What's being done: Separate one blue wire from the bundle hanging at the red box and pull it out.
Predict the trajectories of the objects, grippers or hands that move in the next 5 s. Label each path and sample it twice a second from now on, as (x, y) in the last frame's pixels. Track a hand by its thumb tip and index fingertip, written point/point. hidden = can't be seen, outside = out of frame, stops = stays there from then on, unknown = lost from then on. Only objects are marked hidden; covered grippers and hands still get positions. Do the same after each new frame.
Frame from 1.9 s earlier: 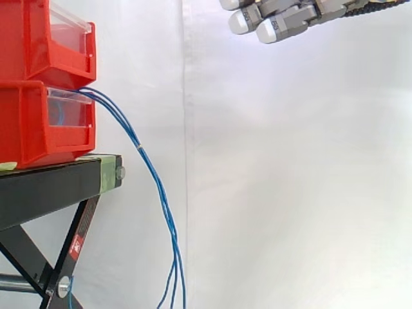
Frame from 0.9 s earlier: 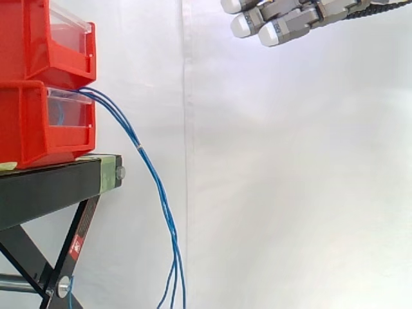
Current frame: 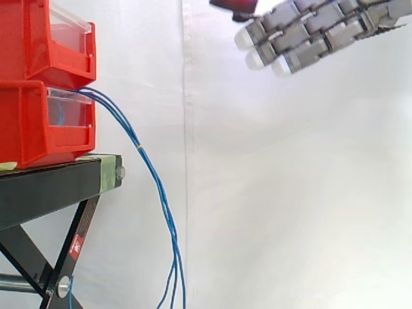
five-fingered robot hand: outside (294, 9)/(245, 118) (275, 54)/(230, 146) (242, 134)/(206, 201) (203, 153)/(168, 205) (174, 140)/(137, 190) (155, 148)/(120, 198) (145, 139)/(112, 194) (142, 126)/(112, 179) (141, 127)/(115, 172) (135, 119)/(110, 162)

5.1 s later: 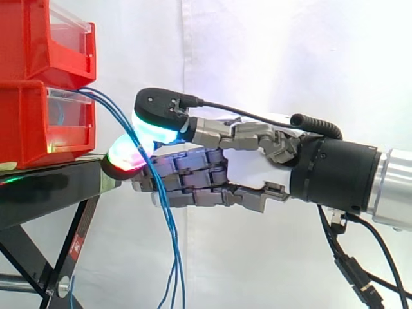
five-fingered robot hand: (134, 117)/(108, 160) (125, 124)/(101, 167) (127, 138)/(103, 181) (124, 133)/(99, 177) (121, 127)/(96, 171) (121, 125)/(99, 167) (123, 134)/(101, 174) (123, 142)/(100, 182) (124, 149)/(99, 189) (126, 147)/(100, 186) (130, 138)/(105, 176)

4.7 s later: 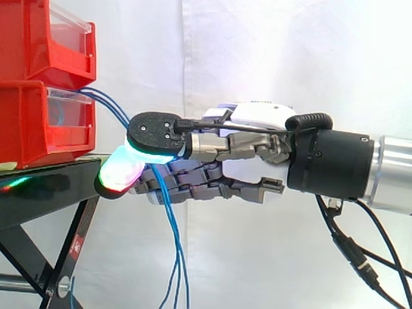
five-fingered robot hand: (127, 143)/(101, 182) (132, 135)/(107, 172) (138, 128)/(113, 163) (139, 128)/(116, 162) (138, 133)/(117, 167) (136, 135)/(116, 168) (135, 137)/(114, 166) (134, 138)/(113, 164) (134, 138)/(113, 164) stops

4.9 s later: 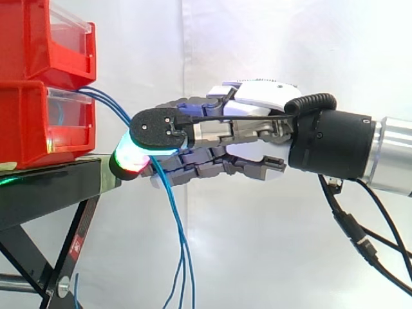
blue wire bundle: (166, 182) (167, 182) (167, 182) (168, 184) (184, 185) (200, 185) (196, 185) (191, 185) (215, 182) (228, 178) (226, 180)
five-fingered robot hand: (131, 138)/(115, 164) (132, 137)/(115, 165) (133, 136)/(115, 166) (134, 138)/(115, 169) (133, 137)/(114, 169) (133, 137)/(115, 170) (134, 137)/(116, 170) (136, 137)/(118, 171) (135, 135)/(118, 171) (135, 135)/(117, 171) (136, 135)/(119, 176)

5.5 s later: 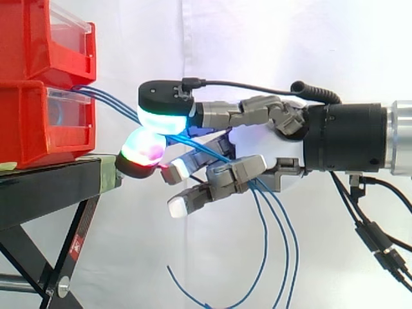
blue wire bundle: (232, 167) (237, 155) (243, 144) (248, 133) (254, 126) (261, 133) (264, 137) stops
five-fingered robot hand: (140, 118)/(123, 156) (148, 95)/(133, 132) (156, 72)/(144, 107) (164, 50)/(154, 83) (168, 46)/(158, 77) (171, 50)/(162, 85) (172, 53)/(164, 90) (172, 54)/(164, 91) (171, 55)/(164, 91) (172, 53)/(162, 88) (173, 51)/(161, 86)

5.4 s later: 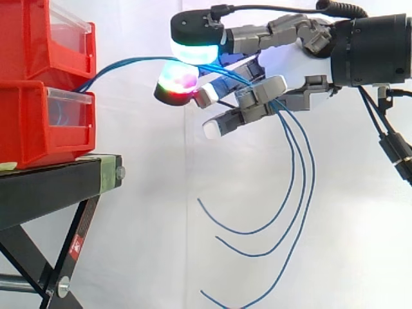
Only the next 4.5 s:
blue wire bundle: (264, 134) (266, 134) (264, 134) (262, 133) (260, 133) (260, 133) (261, 133) (264, 133) (267, 132) (255, 134)
five-fingered robot hand: (173, 49)/(160, 84) (174, 49)/(159, 84) (172, 44)/(159, 84) (172, 41)/(159, 84) (172, 45)/(159, 84) (171, 33)/(158, 83) (170, 36)/(157, 83) (170, 43)/(156, 83) (170, 51)/(155, 83) (169, 54)/(149, 79)

